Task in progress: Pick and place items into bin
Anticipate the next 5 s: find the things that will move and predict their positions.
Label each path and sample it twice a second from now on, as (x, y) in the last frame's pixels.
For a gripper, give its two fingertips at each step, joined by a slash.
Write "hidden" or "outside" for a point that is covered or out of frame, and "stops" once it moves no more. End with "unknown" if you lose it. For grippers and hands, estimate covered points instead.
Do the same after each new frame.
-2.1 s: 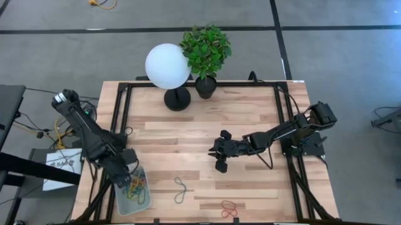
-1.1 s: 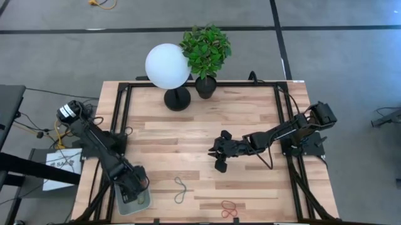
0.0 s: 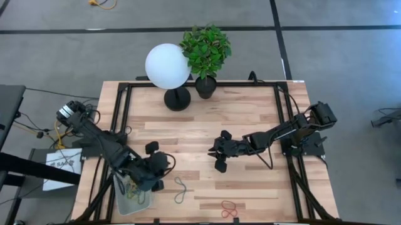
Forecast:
teal rubber band: (180, 190) (180, 190) (180, 190) (180, 190) (180, 190) hidden hidden hidden hidden hidden (134, 189)
robot's left gripper: (170, 164)/(171, 168) (180, 181)/(179, 185) (182, 179)/(182, 183) (182, 179)/(182, 182) (184, 182)/(184, 182) (162, 177)/(162, 177) (126, 193)/(126, 193) (133, 194)/(133, 194) (137, 186)/(137, 187) (136, 179)/(137, 183) (151, 158)/(152, 163)
robot's right gripper: (208, 154)/(209, 151) (208, 154)/(209, 151) (208, 154)/(209, 151) (208, 154)/(209, 151) (208, 154)/(208, 151) (207, 154)/(208, 151) (207, 154)/(208, 151) (207, 153)/(207, 151) (205, 149)/(206, 146) (212, 172)/(212, 167) (227, 187)/(226, 179)

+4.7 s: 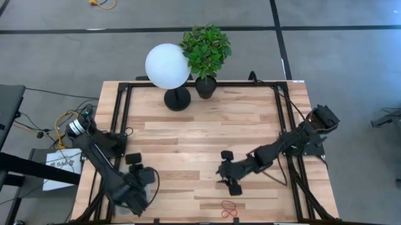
red rubber band: (229, 209) (229, 209) (229, 209) (229, 209) (226, 208) (212, 199) (192, 178) (179, 165) (177, 168) (175, 170) (174, 172)
robot's left gripper: (140, 169)/(141, 174) (154, 160)/(155, 164) (164, 164)/(164, 169) (166, 164)/(166, 168) (166, 164)/(166, 168) (166, 164)/(166, 168) (171, 165)/(171, 169) (171, 151)/(172, 157) (172, 150)/(173, 158) (173, 146)/(174, 154) (172, 158)/(172, 159)
robot's right gripper: (217, 181)/(215, 174) (232, 196)/(231, 187) (232, 204)/(230, 196) (229, 204)/(227, 198) (225, 199)/(225, 198) (211, 187)/(211, 187) (192, 168)/(192, 168) (176, 158)/(176, 158) (172, 153)/(172, 153) (167, 157)/(167, 157) (185, 165)/(184, 164)

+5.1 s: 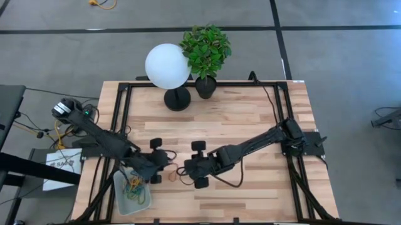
red rubber band: (174, 173) (174, 173) (174, 173) (174, 173) (174, 173) (174, 173) (165, 175) (138, 182) hidden hidden hidden
robot's left gripper: (172, 159)/(172, 162) (175, 161)/(175, 168) (177, 165)/(176, 168) (166, 163)/(166, 163) (170, 165)/(169, 167) (178, 162)/(175, 167) (166, 163)/(166, 163) (146, 172)/(146, 172) (124, 179)/(125, 180) (130, 175)/(131, 179) (147, 162)/(149, 166)
robot's right gripper: (189, 165)/(189, 163) (192, 166)/(192, 160) (193, 167)/(193, 161) (202, 172)/(201, 166) (203, 173)/(202, 168) (209, 173)/(209, 168) (216, 177)/(215, 171) (218, 175)/(219, 170) (218, 178)/(218, 172) (213, 178)/(213, 172) (202, 178)/(202, 173)

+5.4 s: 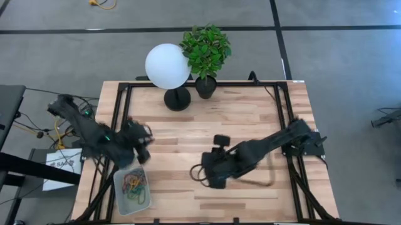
robot's left gripper: (154, 139)/(156, 143) (146, 126)/(145, 130) (158, 133)/(158, 136) (163, 122)/(162, 124) (155, 119)/(154, 122) (150, 122)/(149, 125) (157, 123)/(156, 126) stops
robot's right gripper: (209, 164)/(209, 158) (234, 143)/(235, 136) (246, 150)/(245, 144) (251, 145)/(249, 140) (256, 138)/(255, 133) stops

